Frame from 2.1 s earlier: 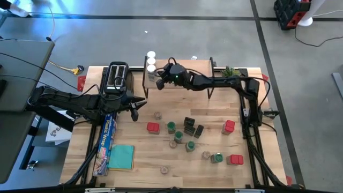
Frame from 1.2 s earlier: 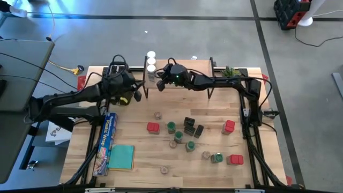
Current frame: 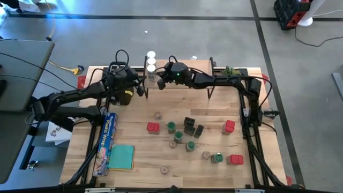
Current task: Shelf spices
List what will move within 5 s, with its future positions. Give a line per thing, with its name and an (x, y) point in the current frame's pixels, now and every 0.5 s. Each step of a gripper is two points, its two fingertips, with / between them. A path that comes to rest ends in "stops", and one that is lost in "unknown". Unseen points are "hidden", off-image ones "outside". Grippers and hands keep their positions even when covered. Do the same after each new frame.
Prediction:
robot's left gripper: (146, 77)/(146, 77) (149, 78)/(149, 78) (146, 75)/(146, 75) (148, 76)/(148, 76) (148, 75)/(148, 75) (148, 75)/(148, 75) (146, 74)/(146, 74) (138, 75)/(140, 77) (143, 90)/(144, 90) (143, 108)/(143, 108) (139, 128)/(139, 128)
robot's right gripper: (157, 73)/(157, 73) (157, 72)/(157, 72) (157, 74)/(157, 74) (156, 74)/(156, 74) (155, 74)/(155, 74) (156, 74)/(156, 74) (156, 74)/(157, 74) (174, 76)/(175, 73) (203, 116)/(204, 112) (210, 145)/(211, 141) (208, 145)/(210, 136)

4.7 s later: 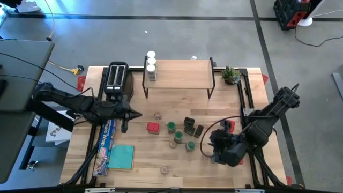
robot's left gripper: (142, 115)/(142, 115) (137, 132)/(137, 132) (137, 132)/(137, 132) (138, 129)/(138, 129) (137, 127)/(137, 128) (139, 128)/(139, 128) (139, 129)/(139, 129) (139, 128)/(139, 128) (139, 128)/(139, 128) (140, 128)/(140, 128) (142, 123)/(142, 123)
robot's right gripper: (209, 144)/(210, 139) (210, 147)/(212, 138) (215, 154)/(218, 144) (217, 162)/(224, 153) (214, 161)/(224, 155) (212, 161)/(222, 155) (213, 163)/(222, 157) (215, 161)/(222, 156) (221, 159)/(225, 153) (204, 135)/(206, 128) (195, 86)/(197, 79)

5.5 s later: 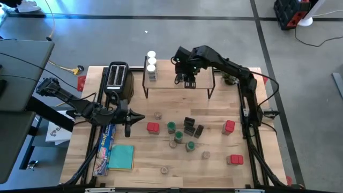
green-lidded spice jar: (180, 73) (176, 73) (175, 73) (175, 73) (175, 73) (175, 72) (175, 70) (176, 69) (176, 68) (174, 67) (172, 66)
robot's right gripper: (186, 80)/(187, 73) (182, 79)/(182, 71) (178, 76)/(179, 68) (184, 81)/(185, 73) (176, 88)/(177, 85) (179, 75)/(180, 73) (179, 79)/(181, 77) (176, 77)/(177, 75) (183, 80)/(185, 78) (189, 75)/(191, 74) (178, 72)/(178, 72)

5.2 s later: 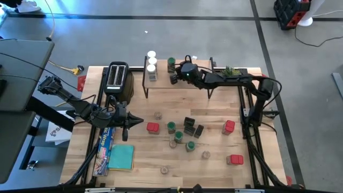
green-lidded spice jar: (171, 65) (168, 64) (165, 63) (162, 62) stops
robot's right gripper: (175, 70)/(175, 70) (169, 66)/(169, 66) (172, 68)/(172, 68) (165, 73)/(165, 73) (163, 70)/(163, 70) (164, 67)/(164, 67) (172, 88)/(172, 88) (169, 126)/(169, 122) (169, 130)/(169, 119) (169, 131)/(169, 122) (169, 129)/(169, 122)

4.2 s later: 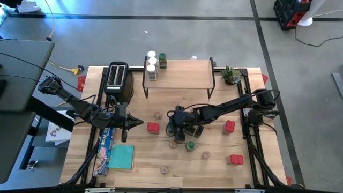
green-lidded spice jar: (171, 128) (171, 127) (170, 125) (165, 98) (166, 76) (165, 76) (165, 76) (165, 76) (164, 73) (164, 70) (164, 68)
robot's right gripper: (169, 132)/(169, 121) (169, 131)/(169, 123) (167, 127)/(167, 120) (161, 95)/(163, 87) (163, 76)/(165, 71) (160, 73)/(163, 65) (160, 88)/(161, 79) (164, 88)/(165, 86) (165, 79)/(166, 78) (163, 77)/(164, 76) (164, 76)/(165, 76)

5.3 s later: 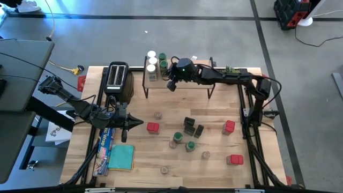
green-lidded spice jar: (178, 138) (178, 138) (178, 138) (178, 138) (178, 138) (178, 138) (178, 138) (178, 138) (178, 138) hidden (166, 85)
robot's right gripper: (166, 74)/(166, 74) (167, 72)/(167, 71) (165, 72)/(165, 71) (164, 70)/(164, 70) (163, 71)/(163, 70) (173, 96)/(173, 95) (177, 142)/(177, 136) (173, 139)/(177, 128) (174, 140)/(179, 131) (167, 131)/(169, 123) (163, 87)/(164, 79)

